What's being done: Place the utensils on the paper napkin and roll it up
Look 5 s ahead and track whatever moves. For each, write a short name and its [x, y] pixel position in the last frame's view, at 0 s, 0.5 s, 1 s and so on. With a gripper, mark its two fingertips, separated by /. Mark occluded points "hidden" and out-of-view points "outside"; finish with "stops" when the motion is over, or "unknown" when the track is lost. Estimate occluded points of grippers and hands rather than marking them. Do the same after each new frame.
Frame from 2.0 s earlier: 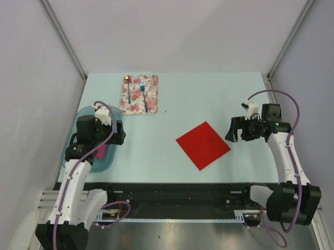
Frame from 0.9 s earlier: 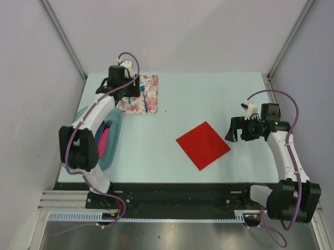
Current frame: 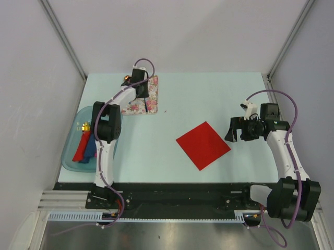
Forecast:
blue fork: [144, 95] [144, 95] [144, 95] [155, 91] [180, 107] [198, 126] [202, 131] stops
robot's left gripper: [143, 96]/[146, 96] [143, 97]/[146, 97] [144, 96]/[144, 96] [148, 86]/[148, 86] [187, 112]/[187, 112] [196, 132]/[196, 132] [202, 132]/[202, 132] [202, 134]/[202, 134] [201, 133]/[205, 133] [176, 102]/[185, 101] [131, 90]/[140, 86]

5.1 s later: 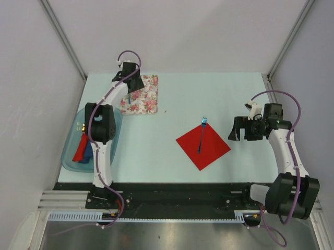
iridescent spoon: [128, 87] [128, 87] [128, 87] [130, 87] [131, 86] [133, 87] [136, 91] [141, 98] [141, 98] [142, 97] [158, 93]
robot's left gripper: [130, 90]/[140, 87] [124, 92]/[133, 88] [125, 95]/[132, 90] [131, 93]/[133, 92] [134, 94]/[134, 93] [136, 95]/[136, 95] [140, 98]/[140, 98] [141, 103]/[146, 102] [139, 97]/[144, 96] [141, 100]/[142, 100] [143, 88]/[143, 88]

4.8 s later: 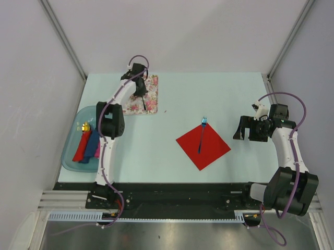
iridescent spoon: [142, 94] [173, 92] [198, 114] [207, 131] stops
robot's left gripper: [142, 96]/[142, 96] [159, 80]/[159, 80] [202, 123]/[202, 123] [207, 135]/[207, 135] [208, 129]/[208, 129] [206, 131]/[206, 131] [205, 132]/[205, 132] [204, 132]/[207, 132] [195, 118]/[204, 122] [192, 161]/[191, 172] [201, 168]/[199, 174]
robot's right gripper: [234, 137]/[249, 139] [234, 137]/[249, 139] [234, 137]/[249, 139] [234, 137]/[249, 139] [234, 137]/[249, 139] [234, 137]/[249, 139] [234, 137]/[249, 139] [234, 137]/[249, 139] [233, 137]/[247, 139] [229, 138]/[242, 140] [229, 138]/[242, 140]

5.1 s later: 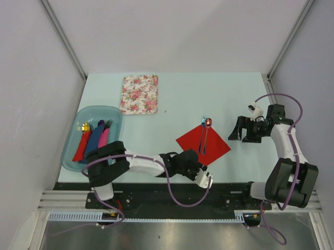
robot's left gripper: [202, 167]/[199, 173] [202, 168]/[202, 168] [207, 171]/[207, 171] [211, 154]/[211, 154] [208, 149]/[208, 149] [205, 143]/[206, 148] [201, 143]/[203, 146] [195, 156]/[196, 165] [205, 164]/[202, 172] [206, 174]/[203, 179] [206, 172]/[206, 173]
robot's right gripper: [229, 138]/[242, 140] [230, 138]/[243, 140] [230, 137]/[243, 139] [230, 133]/[242, 136] [224, 135]/[229, 140] [219, 141]/[220, 143] [213, 145]/[213, 146] [216, 141]/[217, 142] [234, 111]/[239, 111] [228, 120]/[234, 122] [221, 137]/[226, 142]

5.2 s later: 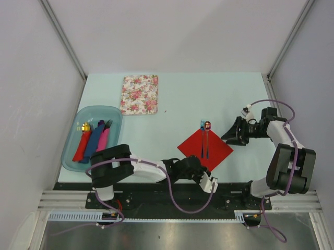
robot's left gripper: [207, 168]/[207, 168] [206, 171]/[204, 176] [209, 171]/[207, 175] [208, 163]/[208, 164] [208, 157]/[208, 157] [210, 149]/[210, 149] [209, 145]/[209, 148] [208, 143]/[208, 147] [205, 141]/[206, 147] [203, 146]/[204, 149] [201, 150]/[202, 151]
robot's right gripper: [221, 138]/[226, 142] [221, 138]/[226, 142] [221, 138]/[226, 142] [221, 138]/[226, 142] [219, 140]/[224, 144] [218, 145]/[220, 146] [216, 149]/[217, 150] [214, 152]/[214, 153] stops

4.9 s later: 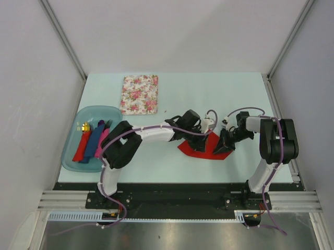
red paper napkin: [206, 146] [206, 146] [206, 146] [206, 146] [206, 146] [206, 146] [207, 146] [209, 146] [213, 146] stops
robot's left gripper: [204, 150]/[205, 151] [201, 150]/[201, 151] [188, 147]/[193, 150] [175, 145]/[182, 146] [183, 147]/[187, 147] [184, 148]/[187, 148] [185, 148]/[188, 148] [193, 146]/[193, 146] [204, 145]/[204, 145] [208, 145]/[209, 145] [204, 147]/[207, 146]
robot's right gripper: [213, 153]/[213, 153] [210, 151]/[210, 151] [211, 151]/[211, 151] [211, 151]/[211, 151] [211, 151]/[211, 151] [206, 149]/[206, 150] [203, 149]/[203, 149] [203, 149]/[203, 149] [203, 149]/[203, 149] [203, 149]/[203, 149] [207, 146]/[208, 146]

